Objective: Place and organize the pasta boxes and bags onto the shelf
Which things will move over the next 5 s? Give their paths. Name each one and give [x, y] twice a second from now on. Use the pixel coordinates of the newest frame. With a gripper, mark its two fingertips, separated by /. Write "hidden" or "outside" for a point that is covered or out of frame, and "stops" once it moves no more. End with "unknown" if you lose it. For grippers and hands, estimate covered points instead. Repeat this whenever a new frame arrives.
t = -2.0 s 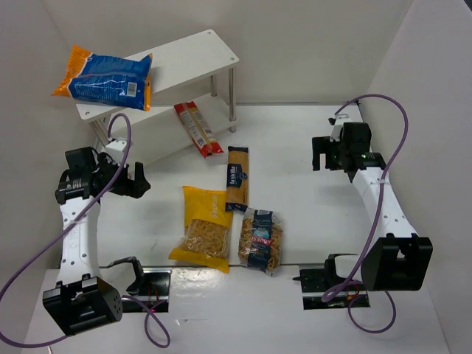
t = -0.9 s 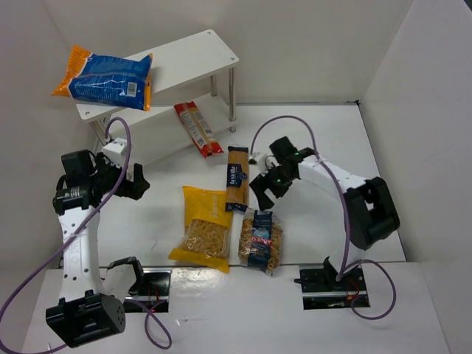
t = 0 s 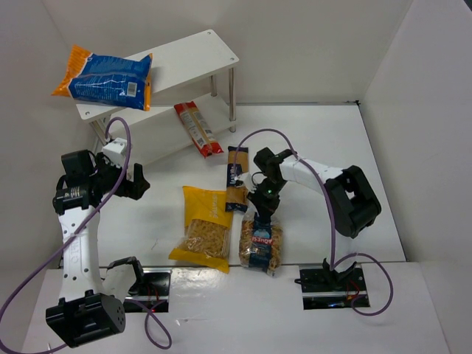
clear and dark blue Agnesi pasta bag: [261, 240] [246, 202] [239, 189] [227, 184] [223, 181] [223, 181] [223, 182] [223, 182] [212, 204] [207, 212] [207, 212]
robot's left gripper: [126, 176]/[149, 184] [127, 176]/[150, 184] [169, 182]/[183, 196] [193, 176]/[200, 190] [201, 180]/[205, 195] [206, 182]/[207, 196] [214, 187]/[213, 201] [215, 188]/[214, 196] [212, 188]/[212, 190] [203, 182]/[203, 182] [148, 151]/[167, 166]
robot's right gripper: [263, 221]/[263, 221] [248, 177]/[248, 177] [243, 172]/[243, 172] [235, 166]/[235, 165] [230, 162]/[230, 162] [229, 162]/[229, 162] [229, 162]/[229, 162] [228, 162]/[228, 160] [240, 157]/[238, 147] [224, 197]/[226, 176] [231, 204]/[234, 178]

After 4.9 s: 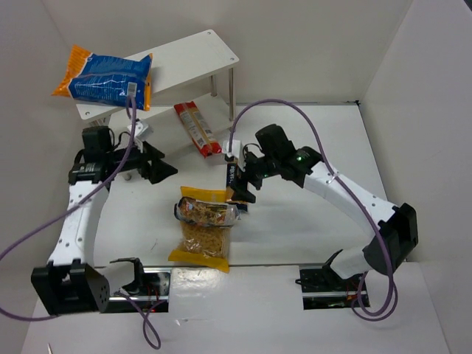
clear and dark blue Agnesi pasta bag: [207, 212] [207, 212] [207, 212] [207, 212] [204, 211] [216, 175] [211, 146] [208, 82] [203, 66] [199, 60] [197, 53]
robot's left gripper: [166, 156]/[178, 170] [121, 168]/[147, 177] [115, 171]/[141, 179] [112, 172]/[139, 178] [111, 173]/[138, 179] [110, 172]/[137, 179] [110, 172]/[137, 179] [109, 174]/[136, 180] [108, 174]/[136, 180] stops
robot's right gripper: [231, 198]/[234, 173] [226, 215]/[226, 188] [221, 225]/[219, 197] [220, 226]/[218, 200] [216, 219]/[215, 206] [227, 183]/[230, 172] [221, 161]/[225, 150] [214, 93]/[222, 81] [210, 79]/[219, 69] [207, 74]/[215, 63] [206, 68]/[213, 57]

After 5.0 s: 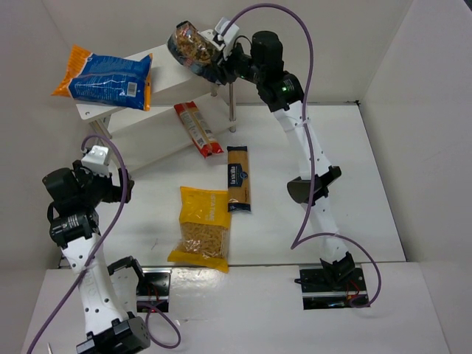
clear and dark blue Agnesi pasta bag: [197, 52] [191, 48] [181, 48] [183, 46] [184, 47] [183, 49] [181, 52] [181, 55] stops
robot's right gripper: [206, 67]/[213, 56] [202, 61]/[210, 48] [189, 60]/[194, 46] [191, 60]/[195, 47] [192, 58]/[196, 46] [190, 58]/[200, 35] [188, 58]/[202, 33] [184, 58]/[202, 31] [180, 54]/[201, 25] [183, 68]/[203, 39] [232, 75]/[256, 50]

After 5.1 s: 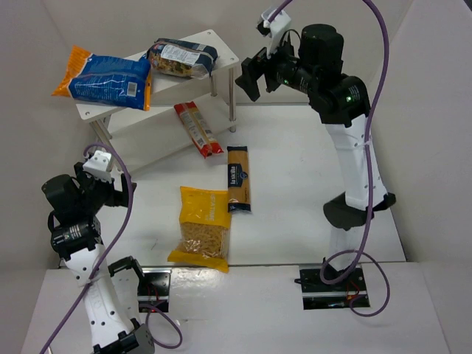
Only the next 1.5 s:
robot's right gripper: [235, 81]/[259, 58] [270, 144]/[294, 128] [289, 169]/[312, 161] [291, 179]/[314, 172]

